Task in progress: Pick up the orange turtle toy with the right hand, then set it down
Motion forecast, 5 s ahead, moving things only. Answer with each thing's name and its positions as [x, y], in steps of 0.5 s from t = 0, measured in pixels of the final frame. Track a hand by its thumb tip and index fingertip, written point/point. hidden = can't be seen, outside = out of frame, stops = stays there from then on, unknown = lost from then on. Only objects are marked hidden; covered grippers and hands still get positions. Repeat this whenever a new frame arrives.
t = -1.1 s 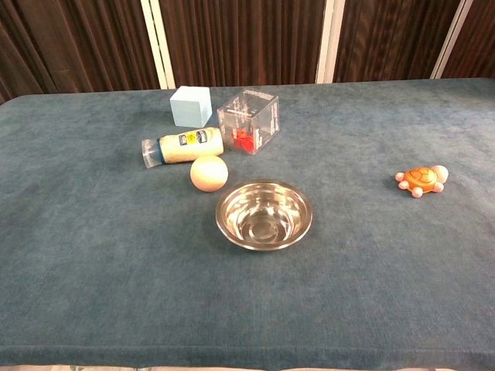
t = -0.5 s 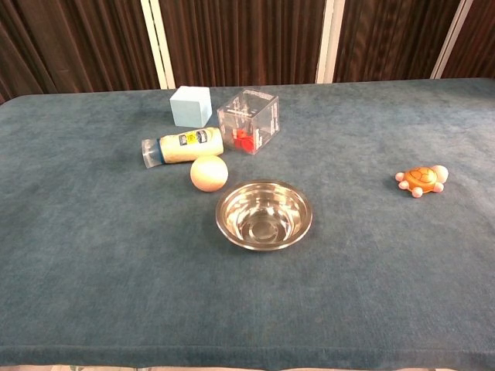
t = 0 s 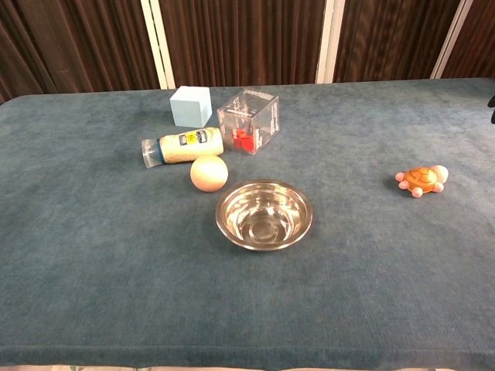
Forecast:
orange turtle toy: [422, 180] [422, 180] [422, 180] [420, 181] [418, 180] [418, 174] [421, 173] [427, 184] [427, 184] [427, 181] [427, 172]
right robot hand: [493, 165]/[493, 122] [477, 184]/[452, 143] [449, 196]/[430, 162] [431, 198]/[416, 167] [421, 193]/[412, 168] [417, 181]/[413, 164] [421, 178]/[417, 159] [432, 185]/[414, 152] [430, 198]/[412, 160] [422, 195]/[412, 171] [423, 184]/[413, 164]

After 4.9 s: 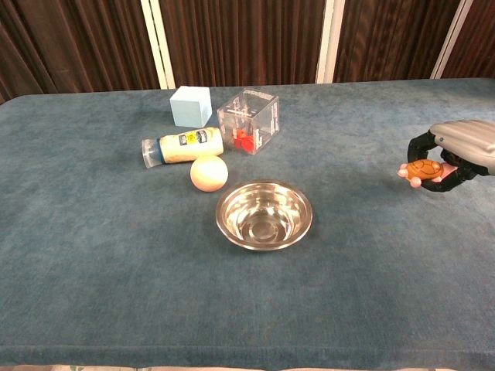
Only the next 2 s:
orange turtle toy: [426, 172] [431, 172] [411, 182] stops
right robot hand: [422, 183]/[412, 164] [428, 185]/[416, 165] [438, 204]/[411, 145] outside outside

